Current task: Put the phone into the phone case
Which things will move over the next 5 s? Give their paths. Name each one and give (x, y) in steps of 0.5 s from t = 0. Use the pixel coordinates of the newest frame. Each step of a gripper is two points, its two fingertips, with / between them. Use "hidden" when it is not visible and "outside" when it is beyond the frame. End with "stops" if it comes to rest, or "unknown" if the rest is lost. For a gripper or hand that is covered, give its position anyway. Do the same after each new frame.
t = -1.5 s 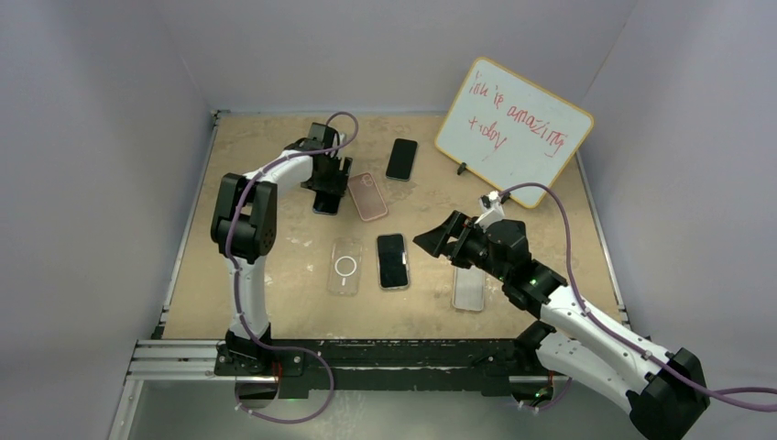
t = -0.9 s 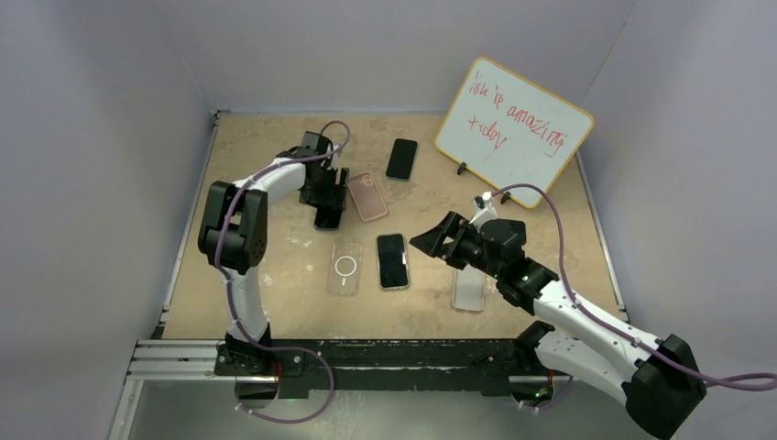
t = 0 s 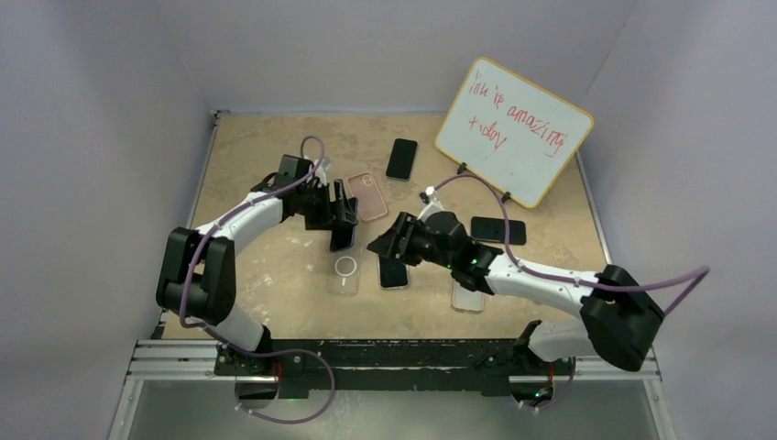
black phone with blue edge: (344, 225) (344, 231) (345, 238) (349, 257) (350, 264) (351, 265) (348, 265) (347, 267) (349, 268) (351, 269) (356, 271)
robot's left gripper: (335, 226)/(356, 221) (337, 233)/(357, 227) (333, 234)/(355, 227) (326, 229)/(350, 224) (314, 251)/(328, 246) (321, 260)/(323, 259) (330, 261)/(331, 260) (331, 262)/(332, 261) (334, 266)/(336, 266) (334, 267)/(335, 266) (334, 277)/(338, 276)
robot's right gripper: (369, 246)/(383, 250) (348, 238)/(358, 241) (350, 240)/(350, 240) (358, 265)/(358, 265) (356, 272)/(356, 272) (359, 273)/(359, 273) (354, 275)/(355, 275) (354, 275)/(354, 275) (357, 276)/(357, 276) (355, 279)/(355, 279) (357, 278)/(368, 282)

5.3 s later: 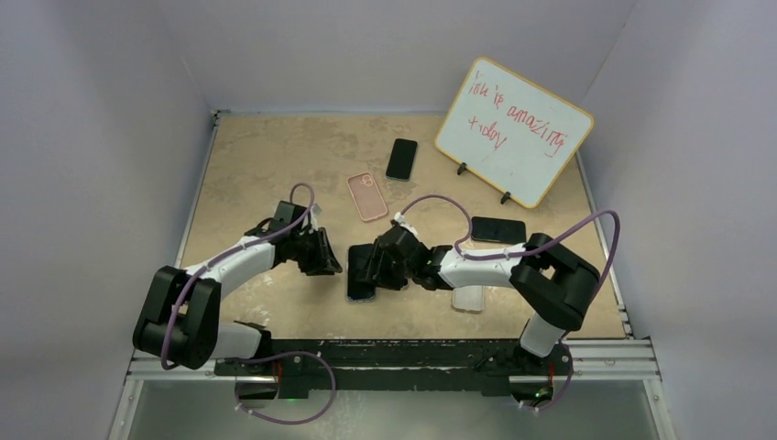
black phone with blue edge: (361, 272) (358, 272) (356, 271) (353, 271) (350, 269) (345, 267) (343, 266) (340, 266) (337, 266) (339, 267) (342, 272)
clear case with white ring: (361, 272) (358, 272) (356, 271) (353, 271) (350, 269) (345, 267) (343, 266) (340, 266) (337, 266) (339, 267) (342, 272)
robot's left gripper: (334, 271)/(341, 269) (341, 268)/(349, 265) (342, 269)/(350, 266) (336, 271)/(342, 268) (337, 272)/(339, 270) (330, 271)/(334, 268) stops
robot's right gripper: (359, 277)/(374, 282) (362, 274)/(379, 277) (359, 272)/(376, 275) (348, 268)/(369, 270) (346, 262)/(365, 265) (338, 254)/(354, 258) (338, 254)/(353, 258) (334, 253)/(348, 256) (329, 252)/(343, 255) (328, 265)/(341, 269) (341, 274)/(342, 274)

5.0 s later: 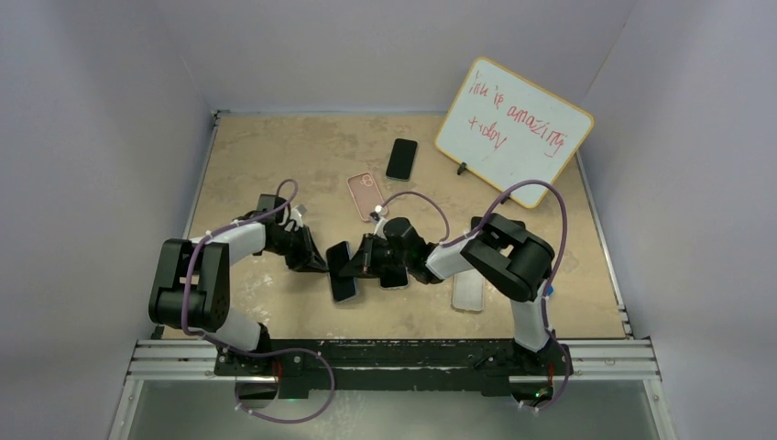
black phone with blue edge: (342, 272) (352, 258) (356, 244) (359, 231) (362, 229) (365, 231) (371, 251) (373, 259) (374, 259) (364, 252) (332, 223)
clear case with white ring: (342, 272) (352, 258) (356, 244) (359, 231) (362, 229) (365, 231) (371, 251) (373, 259) (374, 259) (364, 252) (332, 223)
robot's left gripper: (325, 269)/(328, 267) (323, 248)/(341, 238) (344, 224)/(350, 219) (358, 227)/(359, 225) (361, 222)/(361, 222) (362, 226)/(362, 226) (371, 247)/(371, 248) (371, 253)/(371, 254) (371, 250)/(372, 251) (366, 246)/(368, 246) (321, 217)/(323, 215)
robot's right gripper: (341, 274)/(342, 274) (352, 259)/(353, 260) (361, 233)/(361, 233) (359, 234)/(360, 234) (363, 251)/(367, 251) (369, 258)/(371, 259) (380, 233)/(394, 232) (376, 235)/(386, 231) (384, 230)/(385, 230) (382, 225)/(399, 226) (401, 227)/(422, 228)

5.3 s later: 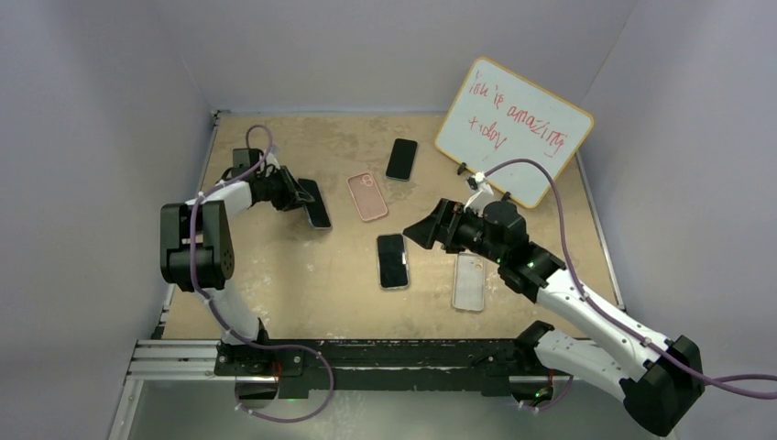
black phone: (402, 159) (402, 159) (402, 159) (402, 159) (402, 159) (402, 159) (402, 159) (410, 176) (420, 199) (422, 215) (423, 224)
robot's left gripper: (310, 202)/(313, 200) (304, 213)/(310, 207) (290, 225)/(312, 208) (299, 229)/(323, 217) (302, 237)/(325, 227) (302, 236)/(326, 227) (302, 237)/(325, 227) (318, 213)/(338, 203) (341, 197)/(356, 189) (349, 196)/(363, 189) (353, 199)/(355, 198)
robot's right gripper: (406, 230)/(429, 232) (413, 233)/(438, 243) (414, 233)/(439, 248) (403, 207)/(433, 218) (379, 167)/(409, 173) (389, 166)/(418, 170) (392, 164)/(416, 166) (399, 176)/(421, 178) (412, 205)/(435, 207) (412, 222)/(435, 223) (411, 231)/(435, 232)

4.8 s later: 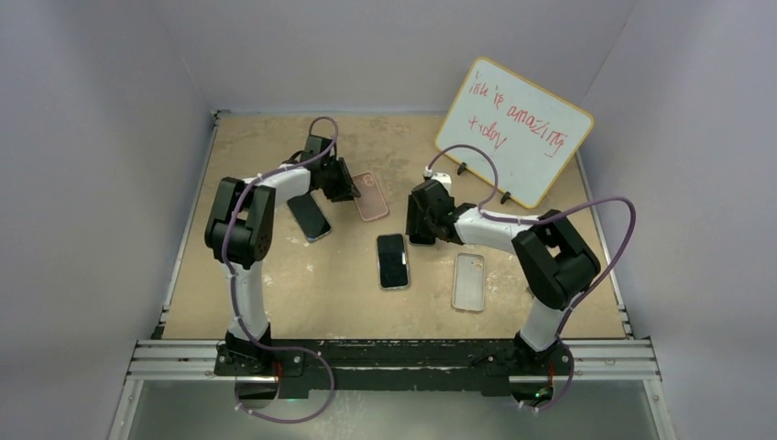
black phone: (422, 221) (423, 227) (416, 233) (396, 246) (372, 258) (356, 264) stops
pink phone case: (369, 197) (364, 203) (356, 233) (356, 254) (356, 265) stops
robot's left gripper: (353, 197)/(359, 194) (351, 202)/(353, 201) (339, 236)/(341, 236) (339, 263)/(350, 260) (320, 244)/(333, 236) (318, 248)/(332, 241) (323, 250)/(335, 245) (326, 255)/(335, 250) (329, 260)/(338, 256) (330, 266)/(341, 262) (336, 266)/(341, 263)
robot's right gripper: (411, 227)/(434, 228) (413, 234)/(437, 235) (407, 240)/(431, 241) (386, 254)/(410, 253) (357, 264)/(381, 263) (345, 271)/(368, 272) (343, 269)/(365, 271) (341, 267)/(363, 269) (344, 263)/(365, 263) (353, 270)/(375, 269) (352, 275)/(370, 273)

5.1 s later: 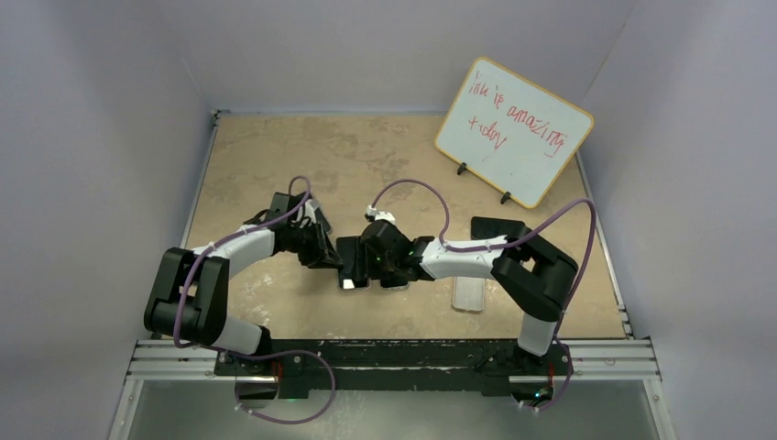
robot's left gripper: (337, 264)/(342, 262) (342, 257)/(346, 255) (336, 250)/(346, 246) (335, 250)/(341, 247) (342, 251)/(346, 250) (343, 250)/(349, 248) (343, 250)/(349, 249) (339, 258)/(345, 257) stops
robot's right gripper: (353, 274)/(370, 272) (353, 274)/(368, 273) (356, 262)/(377, 262) (351, 252)/(372, 253) (350, 252)/(371, 252) (351, 250)/(371, 250) (351, 249)/(371, 250) (353, 250)/(374, 251) (348, 251)/(371, 253) (348, 249)/(366, 253) (343, 248)/(356, 251)

